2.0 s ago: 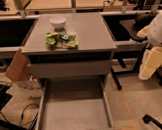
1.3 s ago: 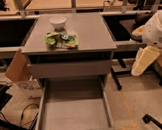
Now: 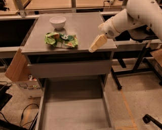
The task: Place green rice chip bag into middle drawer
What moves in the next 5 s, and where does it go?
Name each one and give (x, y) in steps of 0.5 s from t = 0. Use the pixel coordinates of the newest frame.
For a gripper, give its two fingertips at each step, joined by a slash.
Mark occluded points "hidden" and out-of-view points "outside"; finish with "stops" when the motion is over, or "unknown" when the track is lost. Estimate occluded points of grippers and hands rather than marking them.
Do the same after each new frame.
green rice chip bag: (61, 40) (61, 40) (61, 40) (61, 40) (60, 40) (59, 40) (59, 39) (65, 30) (70, 21) (76, 14) (83, 13)
robot gripper: (90, 51)/(99, 27) (78, 45)/(87, 22) (66, 39)/(75, 18) (57, 41)/(63, 25) (52, 43)/(58, 31) (52, 42)/(57, 31) (52, 41)/(56, 31) (58, 31)/(63, 21) (64, 22)/(69, 10) (70, 15)/(76, 4) (76, 12)/(83, 6)

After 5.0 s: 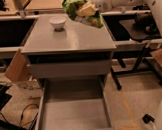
green rice chip bag: (83, 13) (87, 30) (87, 48) (87, 67) (86, 86) (82, 94) (79, 105) (78, 105) (73, 104) (69, 104) (67, 104)
robot gripper: (76, 12)/(83, 6) (80, 30)/(86, 19) (82, 49)/(87, 37) (82, 67)/(86, 57) (82, 86)/(86, 76) (78, 94)/(82, 86) (75, 103)/(80, 97) (74, 104)/(81, 96) (74, 108)/(82, 94) (74, 111)/(82, 92) (76, 114)/(82, 94)

